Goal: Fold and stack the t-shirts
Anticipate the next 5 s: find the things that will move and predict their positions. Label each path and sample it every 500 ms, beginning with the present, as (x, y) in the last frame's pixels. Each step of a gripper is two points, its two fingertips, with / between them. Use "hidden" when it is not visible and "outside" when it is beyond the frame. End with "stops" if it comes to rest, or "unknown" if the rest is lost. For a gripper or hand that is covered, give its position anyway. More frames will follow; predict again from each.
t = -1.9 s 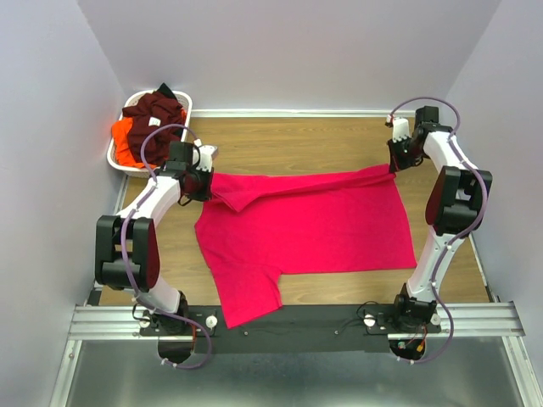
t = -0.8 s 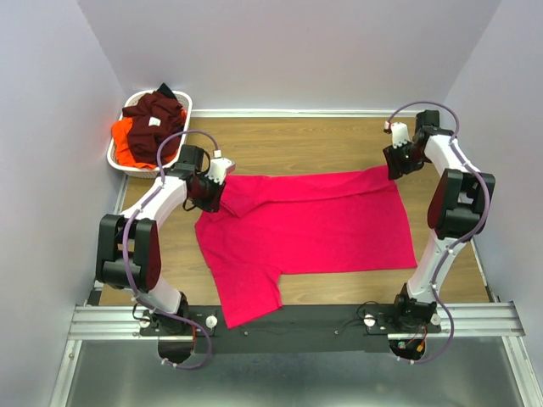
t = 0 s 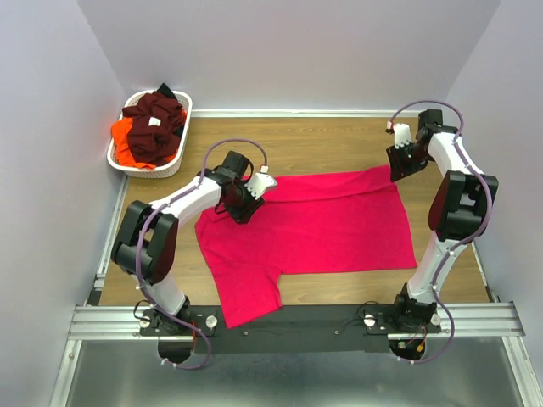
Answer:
robot's left gripper: (242, 213)/(248, 222) (243, 215)/(246, 220) (243, 212)/(246, 216) (242, 211)/(242, 211) (254, 218)/(254, 218) (266, 222)/(267, 223) (258, 206)/(262, 210) (268, 221)/(272, 225) (266, 228)/(270, 233) (267, 229)/(267, 229) (275, 228)/(275, 228)

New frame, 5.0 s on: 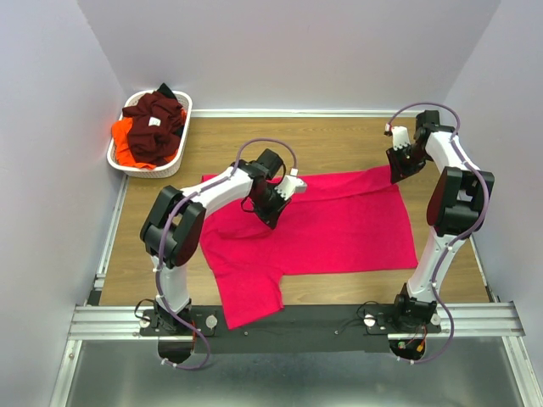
pink-red t-shirt: (296, 233) (296, 234) (296, 234) (296, 229) (296, 214) (295, 207) stops
robot's left gripper: (275, 228)/(275, 228) (272, 214)/(277, 220) (219, 170)/(227, 174) (206, 184)/(213, 186) (207, 161)/(214, 162) (195, 130)/(217, 138) (189, 138)/(212, 153) (189, 158)/(211, 173) (189, 160)/(211, 174) (193, 164)/(212, 183) (213, 225)/(215, 247)
robot's right gripper: (392, 183)/(396, 181) (392, 182)/(397, 180) (384, 180)/(390, 178) (385, 186)/(396, 182) (377, 173)/(394, 168) (379, 157)/(401, 149) (385, 157)/(400, 153) (380, 156)/(388, 155) (384, 177)/(391, 176) (383, 172)/(403, 167) (397, 211)/(411, 200)

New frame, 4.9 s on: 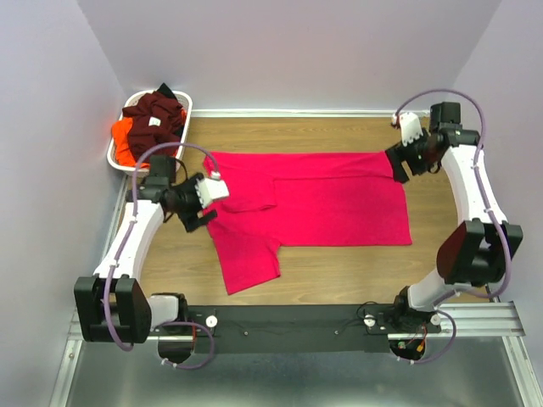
pink-red t-shirt: (295, 207) (295, 207) (295, 207) (295, 207) (295, 207) (295, 206) (296, 204) (298, 200) (301, 190) (303, 185) (303, 184)
robot's left gripper: (200, 199)/(208, 223) (233, 247)/(231, 269) (238, 245)/(236, 267) (241, 252)/(238, 274) (240, 266)/(235, 290) (238, 267)/(236, 281) (243, 276)/(243, 276) (244, 248)/(244, 248) (232, 199)/(232, 199) (233, 175)/(233, 175) (235, 166)/(235, 166)
robot's right gripper: (395, 180)/(415, 168) (403, 244)/(412, 234) (402, 245)/(409, 237) (406, 242)/(406, 242) (406, 240)/(406, 240) (406, 238)/(406, 238) (406, 236)/(406, 236) (409, 222)/(409, 222) (409, 201)/(409, 201) (406, 192)/(406, 192) (404, 187)/(404, 187)

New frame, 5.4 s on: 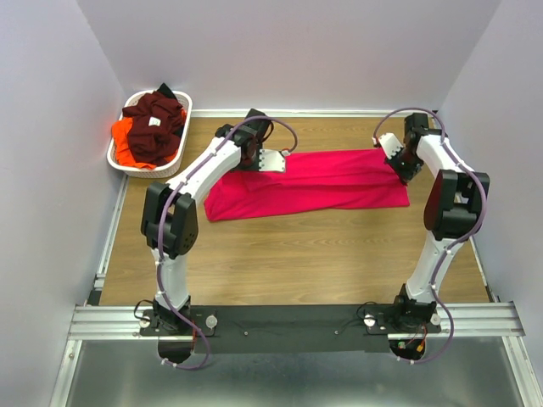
robot's left gripper: (233, 164)/(233, 164) (232, 165)/(232, 165) (220, 135)/(223, 154) (198, 169)/(208, 182) (208, 202)/(217, 211) (211, 212)/(218, 220) (211, 213)/(218, 220) (214, 216)/(215, 218) (209, 210)/(209, 210) (205, 218)/(206, 219) (213, 194)/(215, 197)
robot's right gripper: (403, 183)/(403, 183) (402, 184)/(402, 184) (397, 180)/(410, 171) (405, 191)/(415, 190) (398, 204)/(406, 203) (400, 202)/(410, 203) (400, 197)/(406, 198) (403, 197)/(403, 197) (409, 197)/(409, 197) (408, 212)/(410, 212) (408, 178)/(414, 177)

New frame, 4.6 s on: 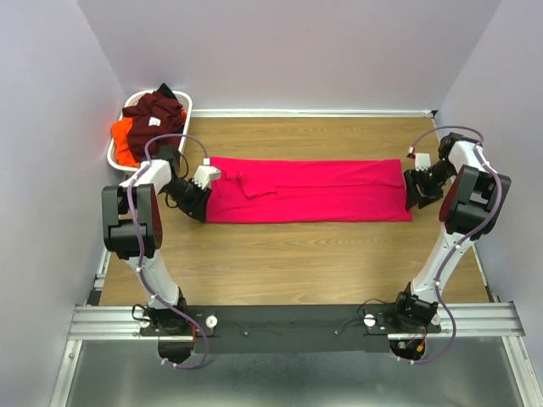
pink-red t-shirt: (305, 191) (305, 191) (306, 191) (306, 191) (305, 191) (301, 192) (297, 197) (295, 208) (291, 214) (293, 210) (296, 204)
robot's left gripper: (200, 215)/(206, 220) (227, 203)/(227, 204) (224, 201)/(224, 201) (237, 168)/(241, 171) (233, 197)/(236, 199) (227, 160)/(231, 162) (223, 117)/(239, 128) (227, 125)/(236, 131) (246, 158)/(253, 162) (265, 153)/(270, 157) (260, 110)/(278, 127)
robot's right gripper: (406, 208)/(419, 207) (393, 179)/(398, 178) (385, 197)/(388, 196) (386, 188)/(390, 187) (383, 196)/(387, 194) (359, 232)/(362, 230) (345, 210)/(348, 208) (344, 233)/(346, 231) (308, 253)/(310, 250) (326, 209)/(330, 207) (316, 188)/(320, 186)

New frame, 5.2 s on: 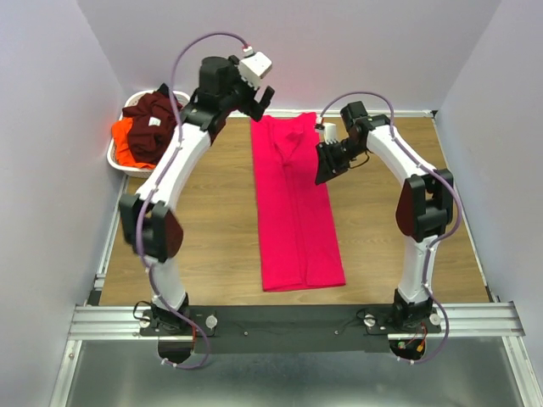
pink-red t-shirt: (296, 204) (296, 204) (296, 204) (293, 200) (292, 194) stops
robot's left gripper: (247, 83)/(270, 103) (254, 169)/(262, 181) (271, 153)/(280, 157) (263, 159)/(270, 160) (258, 149)/(271, 151) (231, 78)/(255, 97) (244, 186)/(247, 214) (266, 256)/(262, 265) (267, 247)/(261, 262) (268, 251)/(263, 266) (271, 266)/(263, 284)
robot's right gripper: (315, 184)/(320, 182) (327, 197)/(331, 195) (305, 172)/(308, 171) (301, 170)/(304, 170) (301, 159)/(308, 160) (316, 117)/(336, 107) (323, 222)/(332, 200) (332, 265)/(333, 249) (333, 272)/(333, 257) (331, 261)/(331, 261) (330, 262)/(330, 262)

